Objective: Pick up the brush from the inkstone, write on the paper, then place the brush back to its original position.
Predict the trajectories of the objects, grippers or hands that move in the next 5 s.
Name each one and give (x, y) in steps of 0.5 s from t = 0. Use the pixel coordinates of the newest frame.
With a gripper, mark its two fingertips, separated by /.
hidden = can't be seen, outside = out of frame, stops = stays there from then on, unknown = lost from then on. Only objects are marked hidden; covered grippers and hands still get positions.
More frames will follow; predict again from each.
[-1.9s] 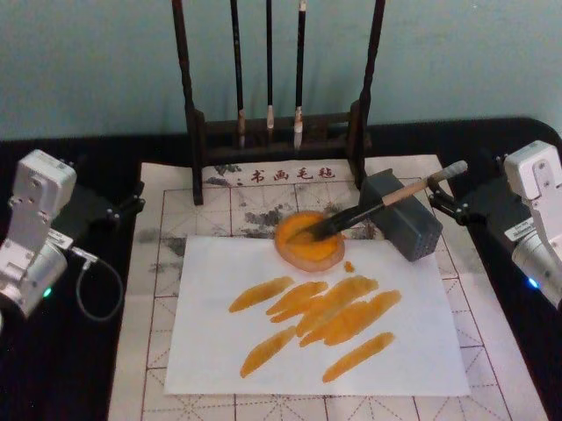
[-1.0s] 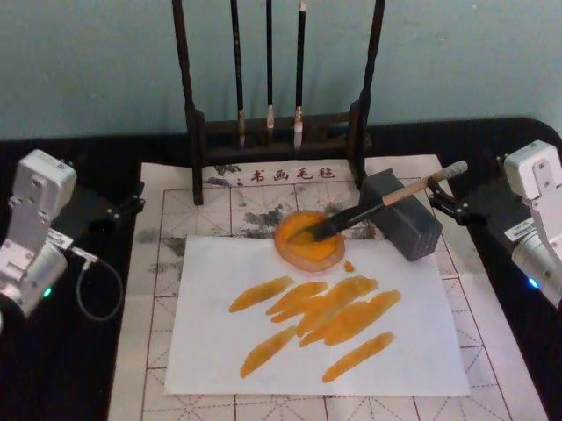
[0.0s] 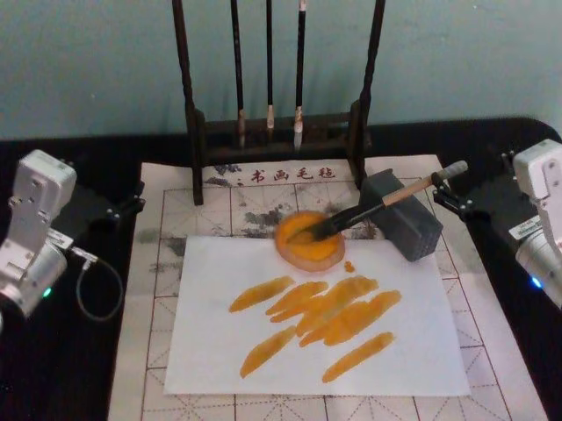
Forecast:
robot's right gripper: (436, 174)/(488, 146) (445, 176)/(498, 159) (438, 183)/(480, 183) (426, 180)/(454, 193) (428, 160)/(444, 182) (428, 157)/(439, 182) (428, 157)/(439, 183) (428, 157)/(439, 182) (430, 162)/(436, 176) (433, 169)/(435, 173) (433, 169)/(435, 173)

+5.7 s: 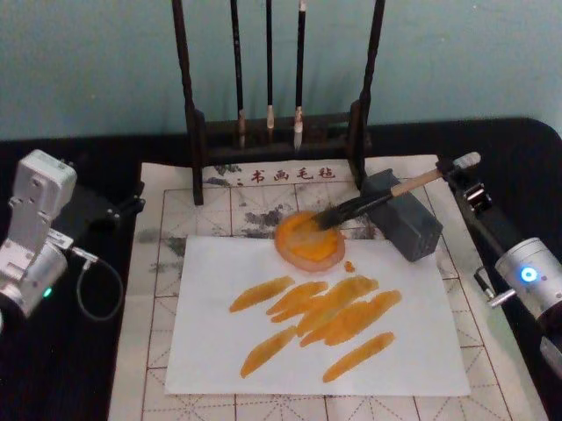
large calligraphy brush with wooden handle: (379, 198) (368, 196) (357, 193) (344, 197) (329, 211) (313, 225) (302, 245) (294, 249) (289, 255) (287, 261) (293, 259)
robot's right gripper: (445, 161)/(446, 166) (450, 149)/(451, 154) (425, 141)/(427, 146) (399, 146)/(402, 149) (381, 156)/(384, 158) (360, 168)/(364, 170) (345, 182)/(348, 183) (336, 182)/(339, 183) (327, 191)/(330, 191) (326, 197)/(329, 197) (330, 195)/(334, 195)

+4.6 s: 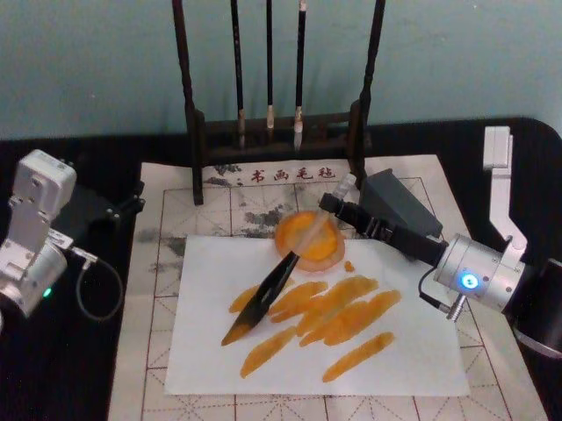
large calligraphy brush with wooden handle: (286, 262) (295, 258) (308, 251) (321, 245) (334, 229) (342, 218) (350, 209) (358, 202) (366, 197) (374, 192) (373, 195)
robot's right gripper: (326, 197)/(330, 197) (332, 194)/(336, 194) (344, 191)/(347, 191) (362, 184)/(366, 184) (380, 168)/(383, 169) (387, 162)/(390, 164) (398, 156)/(401, 158) (421, 148)/(424, 152) (435, 148)/(438, 152) (432, 151)/(435, 156) (430, 156)/(433, 160)

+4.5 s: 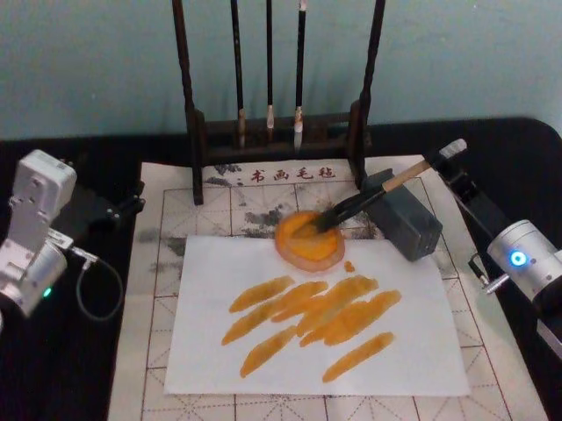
robot's right gripper: (432, 151)/(435, 156) (430, 156)/(433, 160) (432, 159)/(435, 163) (432, 159)/(435, 164) (429, 157)/(435, 165) (425, 150)/(438, 169) (424, 148)/(440, 172) (439, 156)/(464, 173) (452, 196)/(495, 197) (453, 205)/(499, 203) (452, 204)/(498, 203)

